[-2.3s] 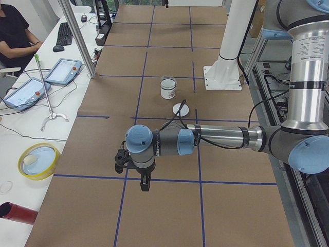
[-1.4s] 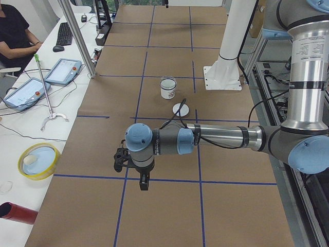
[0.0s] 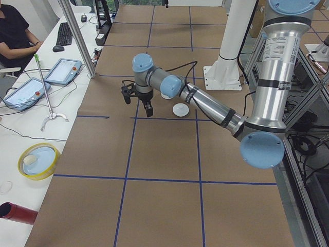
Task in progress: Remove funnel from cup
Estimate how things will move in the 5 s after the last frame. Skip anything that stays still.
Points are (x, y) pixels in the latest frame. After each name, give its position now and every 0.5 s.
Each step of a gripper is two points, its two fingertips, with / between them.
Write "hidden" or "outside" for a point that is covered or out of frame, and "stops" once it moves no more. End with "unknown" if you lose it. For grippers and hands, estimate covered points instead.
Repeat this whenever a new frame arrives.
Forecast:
clear funnel: hidden hidden (168, 83) (168, 83) (168, 83) (168, 83) (169, 82) (160, 70) (146, 74) (131, 81) (130, 88)
robot's left gripper: (149, 117)/(145, 104) (155, 83)/(148, 74) (162, 77)/(153, 70) (164, 81)/(155, 74) (166, 81)/(159, 75) (165, 81)/(162, 79) (164, 78)/(163, 78) (156, 66)/(156, 66) (141, 64)/(141, 64) (126, 74)/(126, 73) (121, 83)/(121, 82)

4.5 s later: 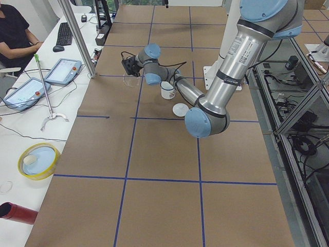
clear funnel: (132, 81) (130, 87) (128, 93) stops
white round lid: (180, 110) (180, 110) (180, 110) (180, 110) (180, 110) (180, 110) (180, 110) (180, 110) (180, 108) (178, 103) (177, 98)
robot's left gripper: (127, 73)/(127, 72) (121, 82)/(121, 82) (123, 88)/(123, 87) (125, 88)/(124, 87) (130, 91)/(125, 81) (141, 97)/(134, 86) (165, 104)/(157, 95) (184, 107)/(175, 101) (185, 108)/(177, 102) (184, 109)/(180, 106) (183, 102)/(179, 99)

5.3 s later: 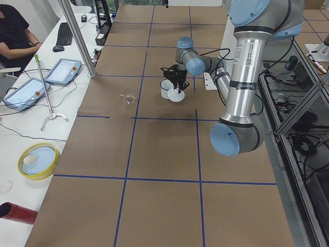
white round lid: (176, 95) (173, 89) (170, 84) stops
robot's left gripper: (179, 92)/(175, 90) (173, 81)/(170, 78) (171, 79)/(167, 77) (172, 79)/(169, 77) (171, 81)/(168, 79) (171, 81)/(168, 79) (173, 82)/(165, 76) (160, 87)/(155, 78) (139, 113)/(140, 101) (128, 166)/(134, 149) (134, 185)/(138, 164)

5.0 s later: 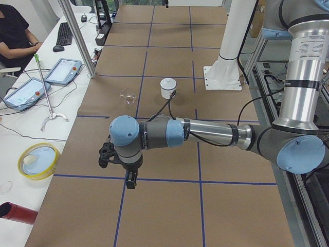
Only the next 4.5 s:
robot's left gripper: (134, 184)/(138, 163) (136, 173)/(140, 154) (137, 177)/(142, 159) (138, 182)/(142, 163) (140, 188)/(143, 168) (142, 190)/(145, 170) stops

